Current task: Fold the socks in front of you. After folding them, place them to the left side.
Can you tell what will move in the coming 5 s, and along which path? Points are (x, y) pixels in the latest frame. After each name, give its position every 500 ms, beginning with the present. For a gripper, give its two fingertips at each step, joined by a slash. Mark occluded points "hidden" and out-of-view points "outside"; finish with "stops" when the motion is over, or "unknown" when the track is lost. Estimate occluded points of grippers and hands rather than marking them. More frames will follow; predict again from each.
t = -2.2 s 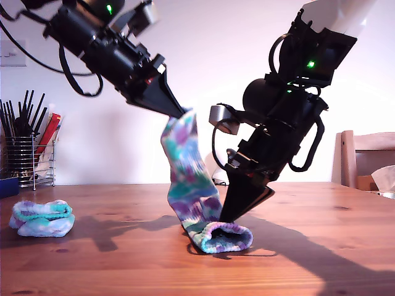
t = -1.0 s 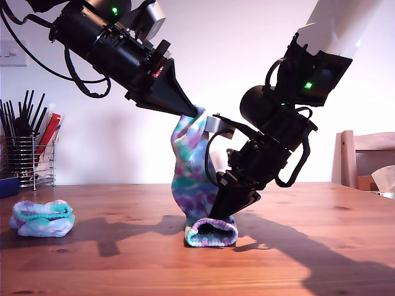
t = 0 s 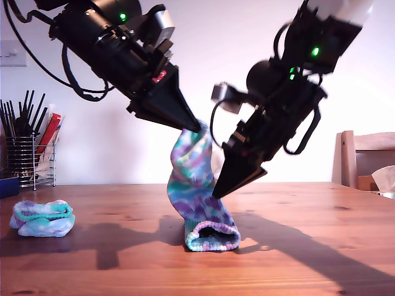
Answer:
tie-dye sock with purple cuff: (197, 192) (202, 200) (207, 208) (207, 216) (207, 221) (209, 222) (209, 219) (209, 217) (208, 216) (208, 219) (209, 220)
robot's left gripper: (201, 129)/(202, 129) (212, 151)/(213, 151) (226, 180)/(227, 179) (228, 198)/(229, 198) (227, 209)/(227, 209) (228, 211)/(229, 211) (221, 220)/(222, 220) (217, 224)/(218, 224) (217, 197)/(221, 194) (192, 204)/(199, 202) (197, 177)/(197, 177)
robot's right gripper: (214, 199)/(214, 199) (234, 179)/(235, 179) (220, 164)/(220, 165) (211, 173)/(211, 174) (201, 187)/(201, 187) (202, 210)/(203, 211) (206, 219)/(207, 219) (209, 220)/(210, 220) stops

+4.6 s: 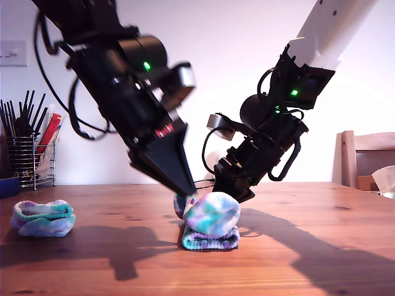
tie-dye sock with purple cuff: (209, 220) (209, 220) (215, 221) (220, 223) (221, 225) (222, 225) (223, 223) (223, 221) (223, 221) (223, 223) (221, 225)
robot's left gripper: (188, 194)/(193, 193) (200, 173)/(201, 173) (217, 204)/(218, 204) (236, 233)/(237, 233) (242, 230)/(242, 230) (244, 248)/(244, 248) (246, 222)/(246, 222) (239, 199)/(239, 199) (226, 196)/(226, 196) (226, 228)/(226, 228) (225, 232)/(225, 232)
robot's right gripper: (210, 220)/(211, 220) (211, 220)/(211, 220) (214, 219)/(214, 219) (221, 219)/(222, 219) (223, 220)/(224, 220) (225, 219)/(225, 219) (226, 208)/(227, 208) (227, 203)/(230, 204) (222, 199)/(230, 202) (221, 198)/(228, 200) (222, 217)/(230, 219)

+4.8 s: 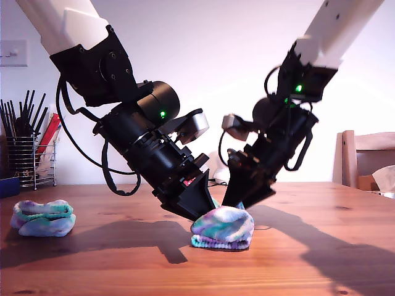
tie-dye sock with purple cuff: (222, 224) (219, 225) (216, 226) (211, 224) (204, 227) (188, 230) (181, 223) (177, 213) (174, 200) (168, 202) (151, 198)
robot's left gripper: (225, 230)/(225, 230) (224, 231)/(224, 231) (219, 232)/(220, 231) (184, 203)/(190, 201) (169, 188)/(183, 180) (171, 183)/(185, 174) (163, 199)/(178, 186) (164, 197)/(178, 181) (164, 198)/(177, 179) (167, 192)/(169, 189) (156, 203)/(157, 202)
robot's right gripper: (222, 213)/(230, 215) (225, 220)/(227, 222) (218, 220)/(219, 221) (212, 216)/(212, 217) (204, 220)/(205, 221) (187, 218)/(188, 219) (183, 197)/(184, 198) (174, 180)/(175, 181) (160, 158)/(161, 159) (156, 157)/(158, 159) (158, 124)/(164, 131)

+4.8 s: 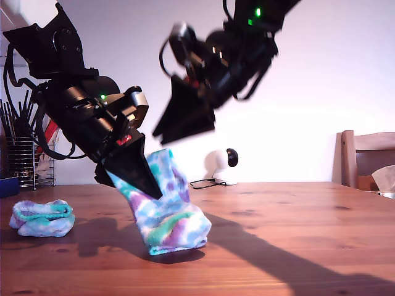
tie-dye sock with purple cuff: (165, 204) (130, 190) (94, 176) (69, 169) (60, 174) (51, 178) (49, 183) (51, 187) (53, 191) stops
robot's left gripper: (161, 199)/(162, 198) (150, 174)/(151, 173) (108, 159)/(109, 157) (71, 157)/(72, 155) (50, 155)/(52, 153) (48, 186)/(50, 184) (42, 200)/(43, 199) (37, 220)/(41, 218) (36, 219)/(54, 212) (31, 196)/(51, 193) (48, 168)/(64, 166)
robot's right gripper: (153, 142)/(159, 149) (177, 126)/(182, 133) (177, 126)/(182, 133) (177, 126)/(182, 132) (176, 125)/(182, 132) (176, 125)/(182, 132) (176, 125)/(182, 132) (174, 123)/(180, 130) (173, 120)/(178, 128) stops

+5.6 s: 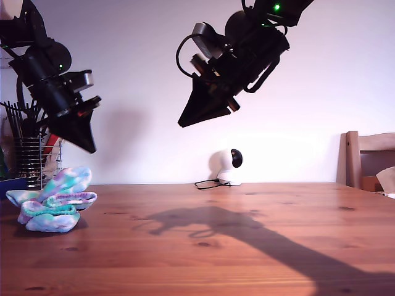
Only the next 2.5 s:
robot's left gripper: (92, 154)/(92, 154) (95, 103)/(95, 103) (85, 90)/(85, 90) (109, 62)/(109, 62) (118, 1)/(118, 1) outside
robot's right gripper: (178, 126)/(178, 126) (190, 113)/(190, 113) (192, 87)/(192, 87) (204, 37)/(204, 37) outside outside

